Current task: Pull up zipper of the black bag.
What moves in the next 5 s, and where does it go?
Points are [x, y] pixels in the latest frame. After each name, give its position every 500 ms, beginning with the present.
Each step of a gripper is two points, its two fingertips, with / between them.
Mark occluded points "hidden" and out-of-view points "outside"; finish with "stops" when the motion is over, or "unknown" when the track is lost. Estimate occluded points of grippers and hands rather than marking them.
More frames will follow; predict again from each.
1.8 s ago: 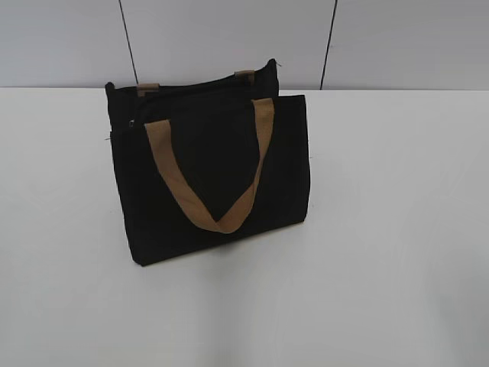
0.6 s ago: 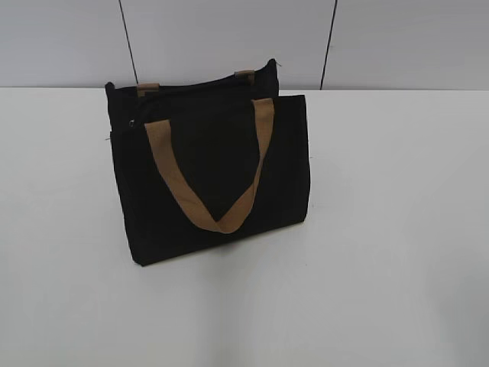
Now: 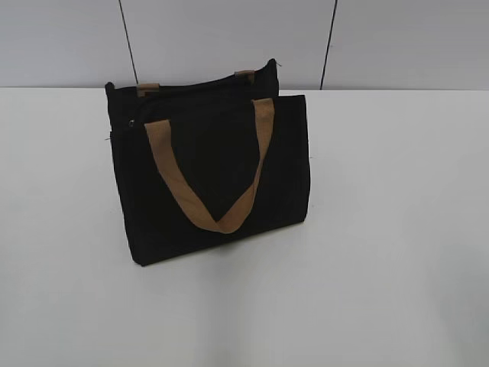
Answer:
metal zipper pull with ring: [131, 124] [131, 124] [131, 124] [131, 124] [131, 124] [132, 123] [127, 121] [112, 117] [107, 113] [120, 110] [122, 108]
robot's left gripper: outside outside outside/[15, 154] [52, 146]/[71, 161] [84, 148]/[98, 163] [126, 179]/[136, 198] [138, 182]/[147, 201] [138, 189]/[139, 192] [104, 132]/[105, 133] [87, 107]/[88, 108] [58, 85]/[59, 86]
robot's right gripper: outside outside outside outside outside outside outside outside outside [305, 23]/[331, 10] [134, 60]/[166, 52]

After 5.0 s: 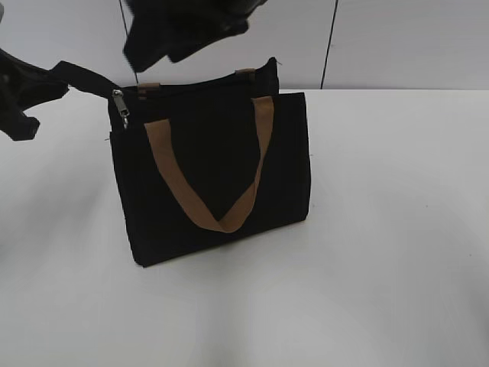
metal zipper pull with ring: [121, 108] [124, 107] [123, 108] [123, 108] [125, 108] hidden hidden hidden hidden [126, 105] [139, 105]
robot's left gripper: [58, 85]/[59, 86] [48, 66]/[49, 67] [45, 61]/[46, 62] [45, 61]/[46, 62] [45, 61]/[46, 62] [50, 62]/[51, 63] [52, 62]/[53, 63] [51, 61]/[53, 62] [54, 61]/[55, 62] [45, 60]/[46, 62] [51, 123]/[52, 124]
robot's right gripper: [143, 54]/[174, 46] [85, 98]/[120, 91] [88, 118]/[121, 112] [95, 114]/[122, 108] [110, 110]/[141, 103] [112, 118]/[142, 111] [111, 117]/[139, 111] [111, 108]/[134, 107] [111, 107]/[131, 106] [126, 112]/[126, 112] [154, 105]/[154, 105]

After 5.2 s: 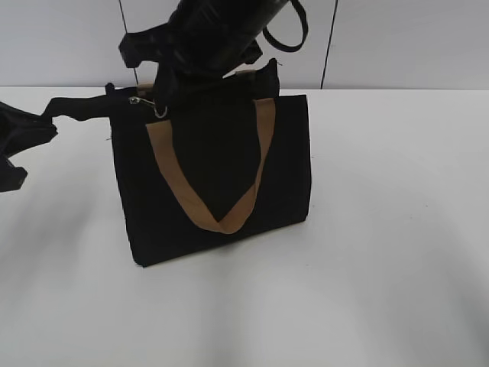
metal zipper pull with ring: [149, 106] [171, 96] [232, 83] [267, 79] [266, 83] [259, 88] stops
robot's left gripper: [48, 129]/[49, 130] [35, 128]/[37, 129] [32, 128]/[33, 129] [31, 129]/[33, 130] [26, 112]/[55, 135] [49, 111]/[80, 136] outside outside outside outside outside
robot's right gripper: [163, 101]/[163, 101] [179, 89]/[179, 89] [245, 67]/[245, 67] [292, 67]/[292, 67] [284, 55]/[314, 47] [318, 40]/[344, 22] [397, 9]/outside outside outside outside outside

